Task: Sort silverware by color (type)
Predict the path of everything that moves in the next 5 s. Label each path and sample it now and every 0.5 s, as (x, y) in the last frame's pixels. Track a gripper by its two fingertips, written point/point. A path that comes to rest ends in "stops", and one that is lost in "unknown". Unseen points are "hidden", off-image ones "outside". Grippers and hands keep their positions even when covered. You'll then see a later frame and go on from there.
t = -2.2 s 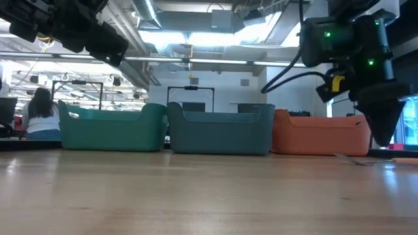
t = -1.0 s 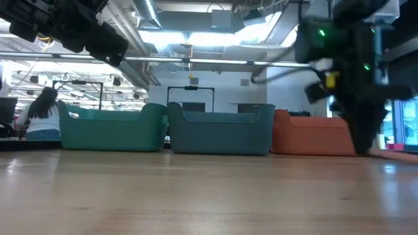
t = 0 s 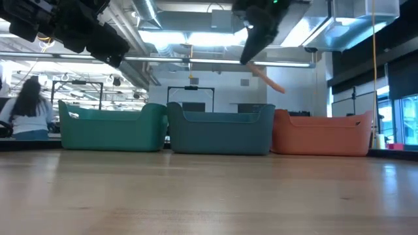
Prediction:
orange-handled fork: (255, 70) (233, 88) (228, 101) (228, 102) (229, 97) (230, 91) (261, 75) (290, 77) (303, 107) (308, 113) (310, 117)
robot's left gripper: (127, 48)/(119, 42) (125, 51)/(117, 46) (125, 53)/(117, 47) (125, 53)/(117, 47) (125, 53)/(117, 47) (125, 53)/(117, 47) (124, 56)/(115, 50) stops
robot's right gripper: (243, 63)/(243, 63) (222, 84)/(222, 84) (222, 100)/(222, 100) (222, 100)/(222, 100) (222, 100)/(222, 100) (221, 94)/(221, 94) (257, 63)/(257, 63) (285, 80)/(285, 80) (297, 114)/(297, 114) stops

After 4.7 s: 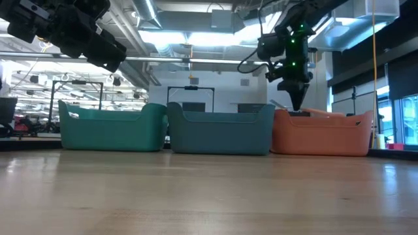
orange-handled fork: (308, 110) (312, 122) hidden hidden hidden hidden hidden hidden hidden hidden hidden
robot's left gripper: (123, 57)/(115, 52) (123, 57)/(115, 52) (124, 55)/(116, 50) (128, 57)/(121, 53) (133, 52)/(126, 47) (73, 63)/(51, 47) outside outside outside outside outside
robot's right gripper: (296, 109)/(296, 109) (301, 122)/(301, 122) (302, 132)/(304, 131) (290, 90)/(295, 91) (250, 63)/(250, 66) (231, 64)/(230, 68) (229, 62)/(229, 66) (229, 62)/(229, 67) (228, 69)/(228, 73) (228, 73)/(228, 76) (228, 73)/(228, 77)

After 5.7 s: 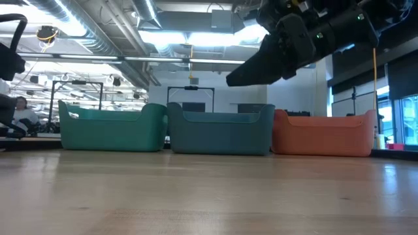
orange-handled fork: hidden hidden (11, 118) (55, 79) (98, 40) (111, 47) (123, 54) (135, 60) (150, 60) (197, 56) (276, 41)
robot's left gripper: outside outside outside (70, 53)/(69, 53) (117, 30)/(116, 30) (143, 34)/(143, 34) (145, 40)/(145, 40) (145, 41)/(145, 41) (145, 43)/(145, 43) (136, 61)/(131, 59) (136, 61)/(132, 60)
robot's right gripper: (228, 80)/(228, 84) (228, 80)/(228, 84) (226, 76)/(226, 80) (226, 75)/(226, 80) (222, 65)/(223, 71) (200, 33)/(203, 42) (155, 27)/(165, 33) (151, 25)/(160, 31) (151, 30)/(151, 30) (188, 20)/(188, 20) (264, 14)/(264, 14)

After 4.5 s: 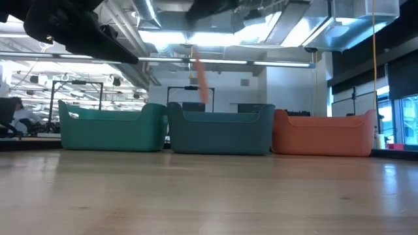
orange-handled fork: (197, 56) (276, 41) (313, 76) (329, 99) (321, 98) (313, 97) (311, 99) (302, 117) hidden hidden hidden
robot's left gripper: (136, 61)/(131, 59) (136, 61)/(132, 60) (136, 61)/(132, 60) (137, 60)/(133, 59) (139, 62)/(136, 61) (139, 62)/(136, 61) (139, 62)/(135, 61) (139, 62)/(135, 61) (139, 62)/(135, 61) (139, 60)/(136, 59) (83, 57)/(68, 48)
robot's right gripper: (188, 20)/(188, 20) (264, 14)/(264, 14) (296, 59)/(296, 59) (309, 87)/(309, 87) (302, 89)/(302, 89) (296, 84)/(296, 84) (294, 86)/(294, 86) (292, 114)/(292, 114) (290, 121)/(291, 120) (276, 87)/(280, 84) (240, 42)/(242, 44)

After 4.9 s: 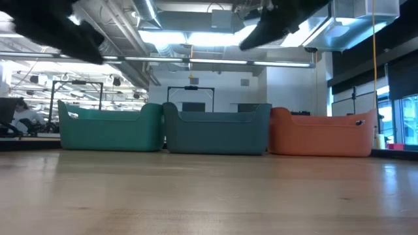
light grey-handled fork: hidden hidden hidden hidden hidden hidden (51, 160) (51, 160) (51, 160) (57, 144) (64, 121)
robot's left gripper: (103, 61)/(92, 55) outside outside outside outside outside (79, 149)/(77, 150) (87, 158)/(77, 161) (76, 165)/(75, 165) (86, 145)/(86, 145) (93, 116)/(92, 116)
robot's right gripper: (241, 50)/(244, 50) (238, 36)/(240, 39) (235, 39)/(237, 42) (233, 53)/(234, 57) (228, 47)/(230, 52) (228, 46)/(230, 51) (228, 46)/(230, 51) (228, 46)/(230, 52) (229, 48)/(231, 53) (213, 50)/(217, 56) (191, 67)/(195, 73)

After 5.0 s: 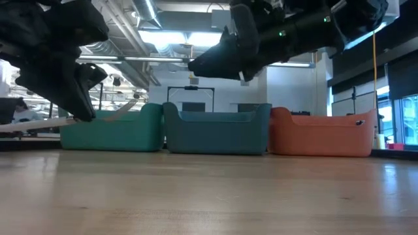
light grey-handled fork: (64, 121) (71, 76) (93, 141) (85, 147) (80, 152) (84, 152) (88, 153) (76, 152) (71, 152) (68, 152) (66, 151)
robot's left gripper: (93, 116)/(92, 116) (95, 72)/(95, 71) (123, 64)/(123, 64) (121, 78)/(121, 77) (92, 114)/(94, 113) (91, 139)/(93, 140) (96, 146)/(98, 148) (90, 144)/(90, 147) (92, 118)/(92, 120) (84, 135)/(86, 136) (80, 145)/(86, 147)
robot's right gripper: (191, 67)/(195, 73) (191, 70)/(196, 75) (191, 70)/(196, 75) (193, 76)/(198, 80) (193, 76)/(198, 80) (193, 76)/(198, 80) stops

